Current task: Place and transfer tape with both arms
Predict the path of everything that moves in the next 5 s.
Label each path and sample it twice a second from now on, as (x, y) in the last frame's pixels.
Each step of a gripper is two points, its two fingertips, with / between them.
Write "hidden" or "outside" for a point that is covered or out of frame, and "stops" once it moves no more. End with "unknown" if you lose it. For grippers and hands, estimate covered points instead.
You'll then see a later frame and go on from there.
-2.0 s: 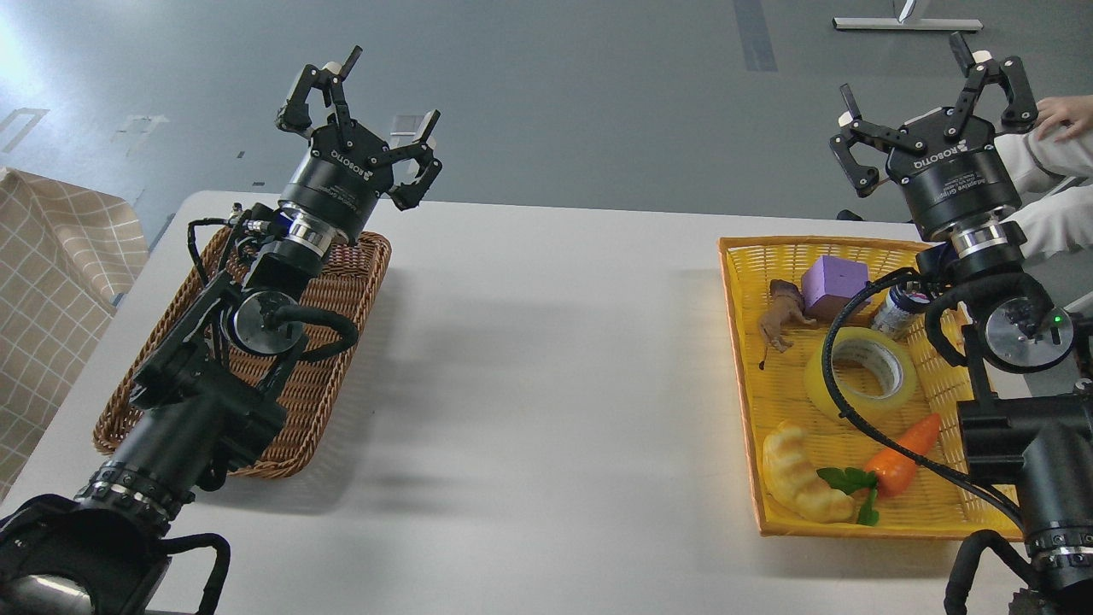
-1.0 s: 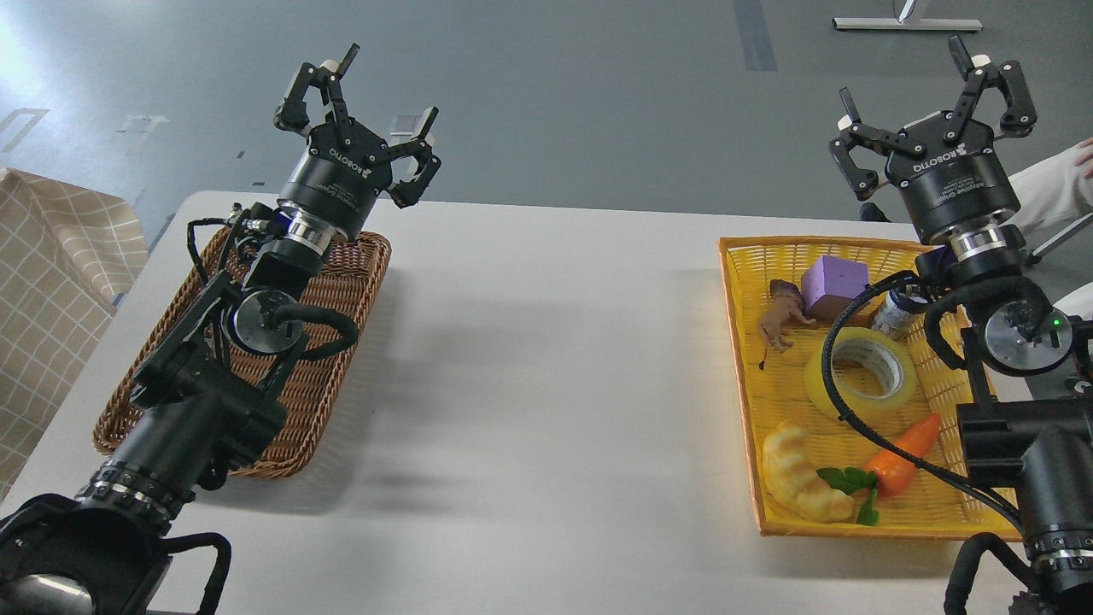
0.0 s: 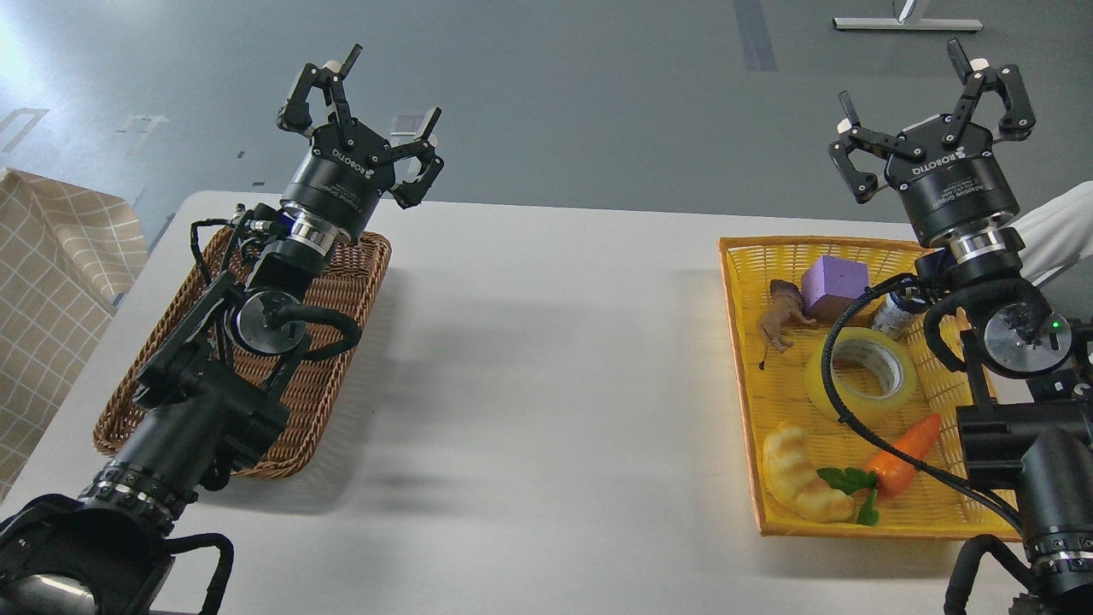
robot's right gripper: (949, 46)/(849, 93) (950, 44)/(849, 91) (951, 46)/(851, 93) (948, 45)/(848, 91) (948, 42)/(847, 89) (952, 35)/(849, 84) (916, 54)/(843, 132) (888, 162)/(900, 228) (951, 193)/(982, 250) (929, 249)/(989, 278) (893, 303)/(962, 313)

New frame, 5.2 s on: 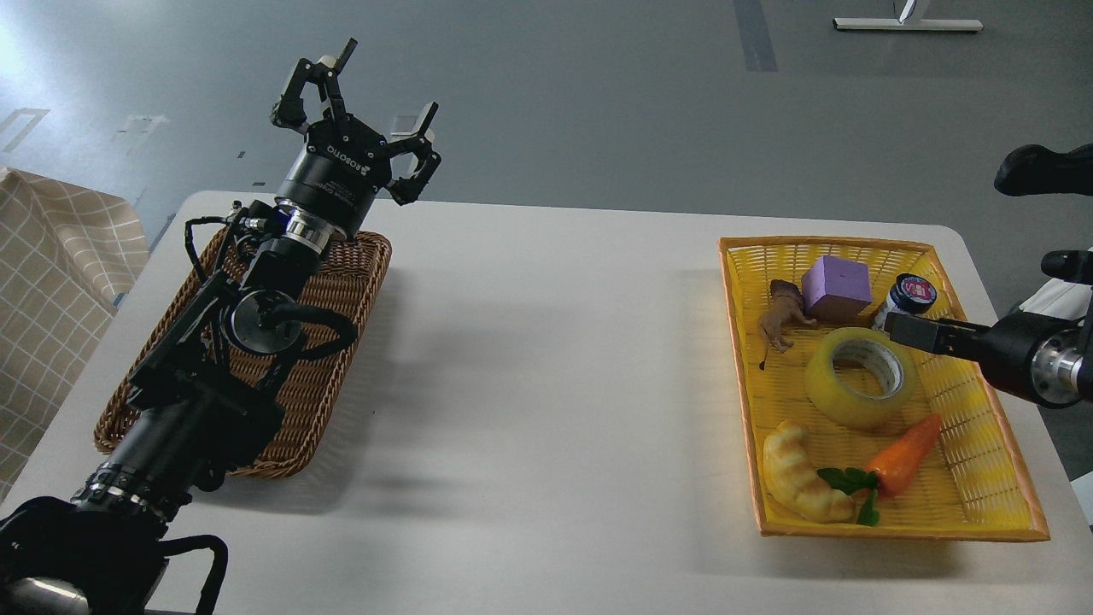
yellow tape roll: (861, 376) (861, 376) (861, 376) (862, 374) (861, 361) (832, 302) (740, 260) (626, 283) (588, 324) (578, 335) (566, 342)
robot's right gripper: (888, 319)/(956, 329) (884, 345)/(953, 351) (878, 355)/(940, 359) (876, 368)/(915, 371) (896, 363)/(896, 363) (868, 288)/(868, 288) (774, 227)/(774, 227) (643, 274)/(643, 274) (612, 310)/(612, 310) (606, 323)/(606, 323) (583, 327)/(583, 327)

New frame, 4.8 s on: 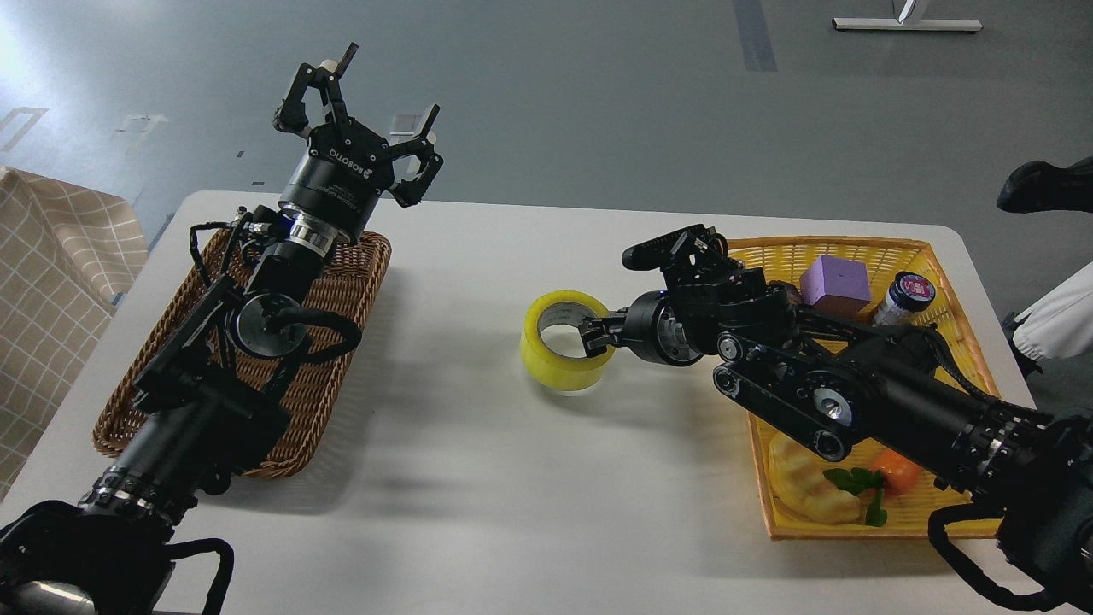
robot's left gripper: (351, 50)/(426, 105) (350, 49)/(425, 104) (350, 51)/(425, 106) (347, 53)/(422, 108) (352, 48)/(426, 105) (354, 44)/(428, 102) (340, 26)/(415, 87) (387, 26)/(443, 97) (532, 112)/(520, 163) (591, 247)/(540, 238) (552, 296)/(498, 265)
robot's right gripper: (592, 324)/(592, 324) (581, 331)/(591, 328) (573, 338)/(619, 322) (567, 264)/(629, 246) (716, 51)/(756, 96) outside outside/(863, 11) (989, 28)/(877, 65) (984, 95)/(877, 126) (999, 112)/(889, 143) (996, 113)/(886, 144)

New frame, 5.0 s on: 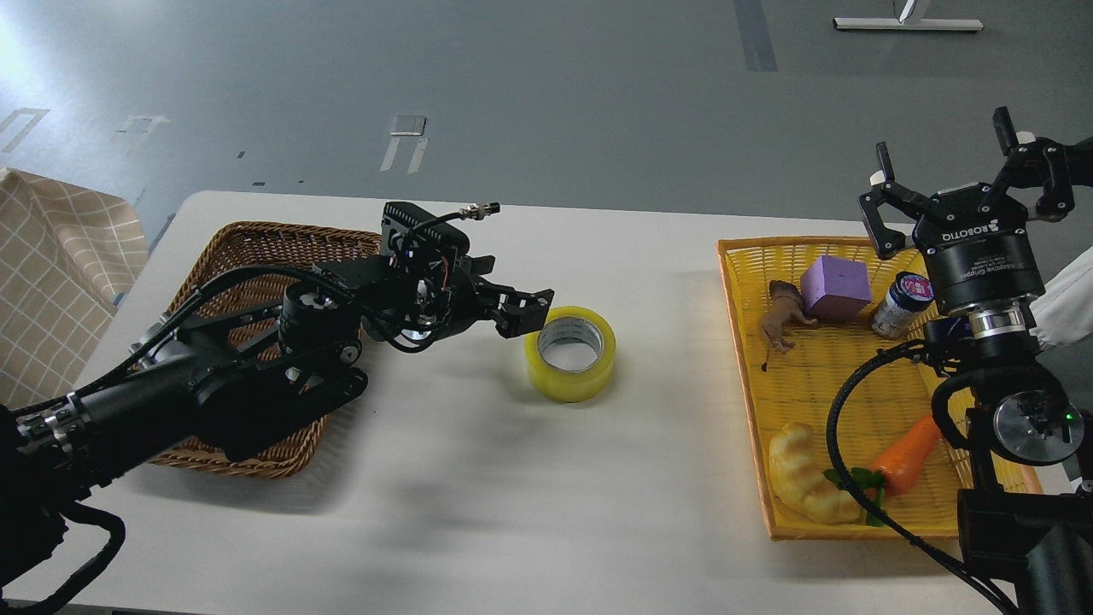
yellow tape roll: (570, 354) (570, 354) (570, 354) (570, 354) (580, 270) (459, 220) (310, 250) (274, 311) (248, 339) (245, 346) (244, 349)
robot's left gripper: (551, 296)/(497, 264) (569, 336)/(516, 303) (565, 342)/(513, 314) (551, 333)/(543, 329) (561, 267)/(561, 267) (442, 200)/(442, 200) (272, 222)/(272, 222) (248, 286)/(248, 286) (221, 319)/(221, 319) (240, 327)/(188, 312) (259, 199)/(201, 211)
robot's right gripper: (996, 113)/(887, 144) (991, 119)/(882, 150) (988, 125)/(881, 156) (986, 128)/(879, 159) stops

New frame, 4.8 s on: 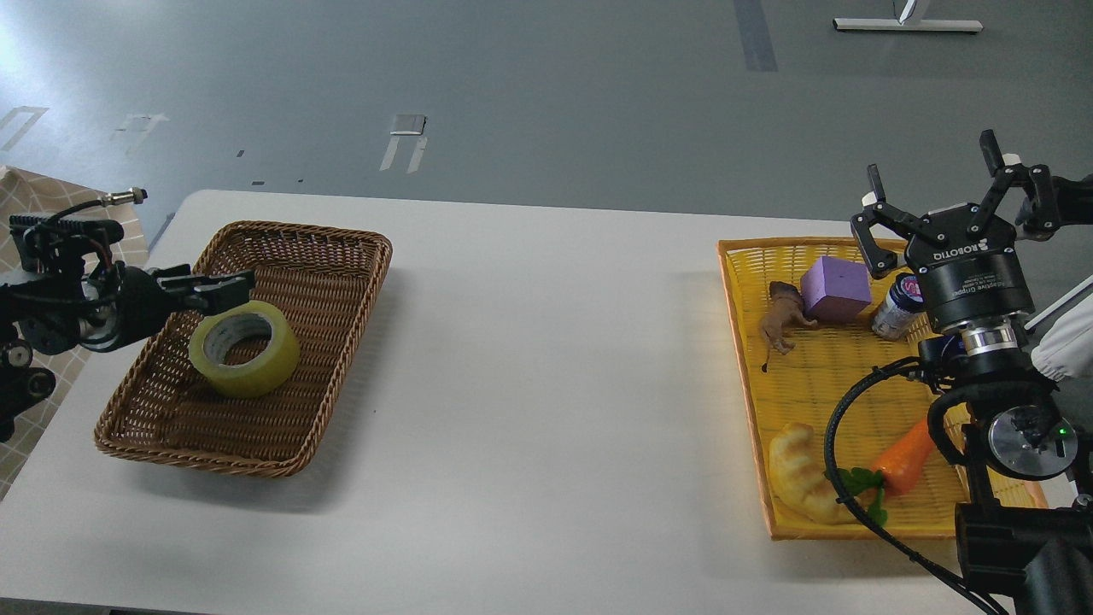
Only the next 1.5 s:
robot's left gripper: (251, 273)/(190, 267) (299, 27)/(303, 103) outside/(453, 15) (449, 1)/(513, 86)
robot's right gripper: (983, 136)/(878, 166) (985, 112)/(877, 145) (1006, 49)/(889, 90) (952, 17)/(846, 74)

